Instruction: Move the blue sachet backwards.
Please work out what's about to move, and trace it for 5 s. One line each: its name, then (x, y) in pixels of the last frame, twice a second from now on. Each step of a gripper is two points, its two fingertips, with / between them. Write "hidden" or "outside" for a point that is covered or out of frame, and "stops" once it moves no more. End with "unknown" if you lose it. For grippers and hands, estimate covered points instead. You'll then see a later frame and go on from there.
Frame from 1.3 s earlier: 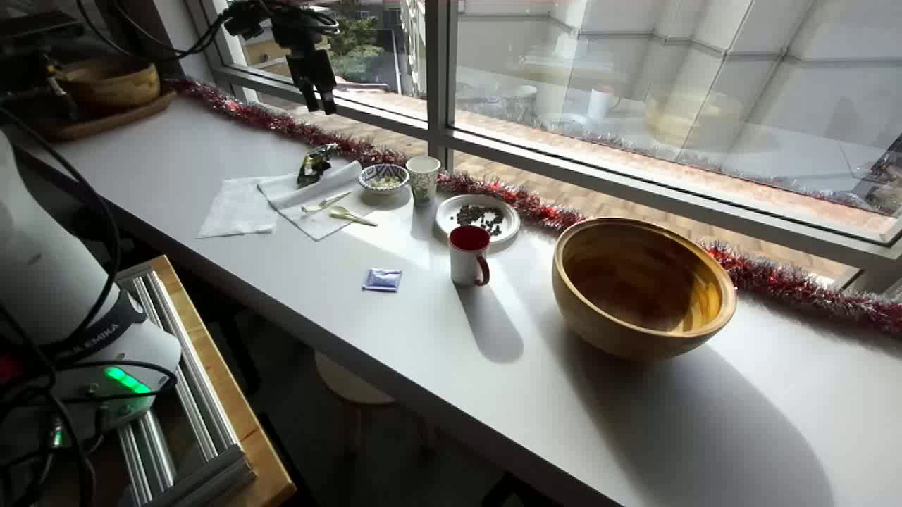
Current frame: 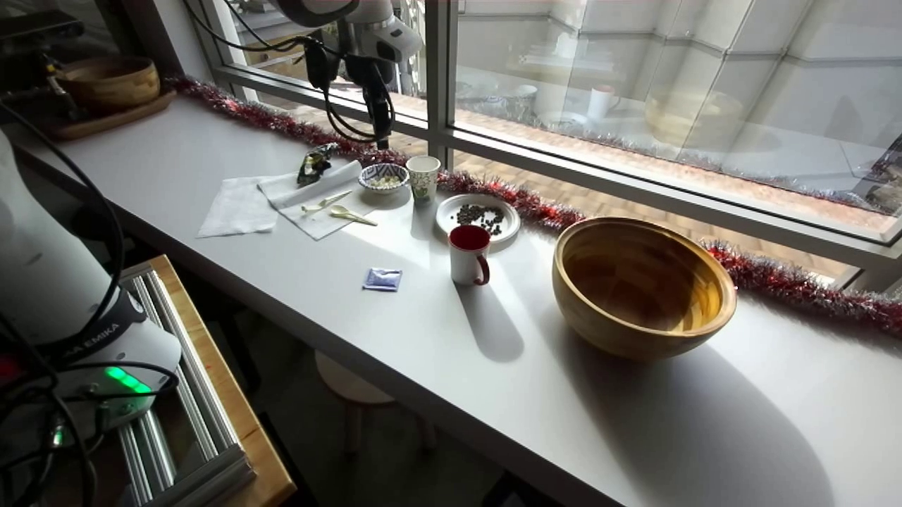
gripper: (383, 147)/(374, 123) (388, 210)/(391, 182) (388, 216)/(391, 187) (387, 238)/(393, 210) (390, 266)/(397, 239) (390, 280)/(397, 254) (383, 291)/(391, 265) (384, 294)/(389, 267) (383, 293)/(386, 264) (380, 286)/(382, 258) (384, 280)/(386, 251)

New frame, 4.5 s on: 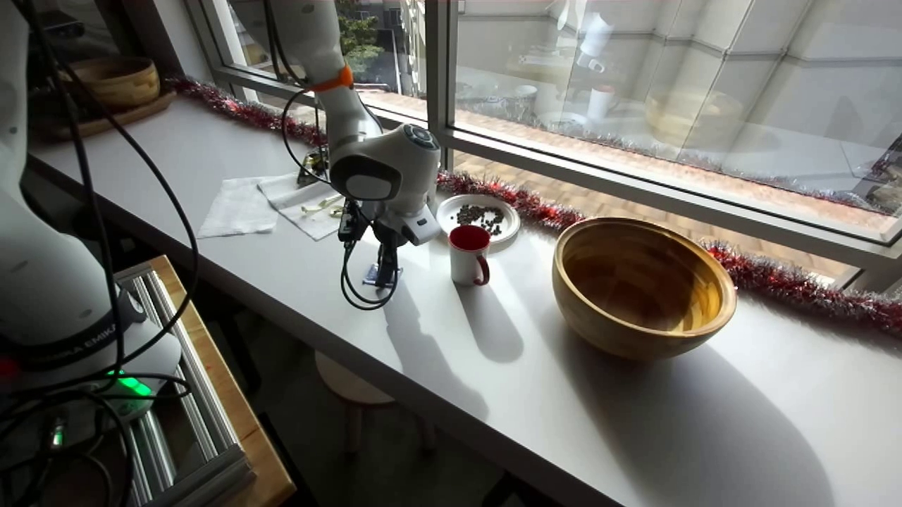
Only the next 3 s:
blue sachet: (382, 276) (385, 269) (388, 261) (391, 252) (393, 243) (396, 239) (397, 235)
gripper: (380, 286)/(382, 258) (384, 280)/(386, 251) (385, 272)/(388, 243) (388, 263)/(394, 234) (392, 251)/(401, 223) stops

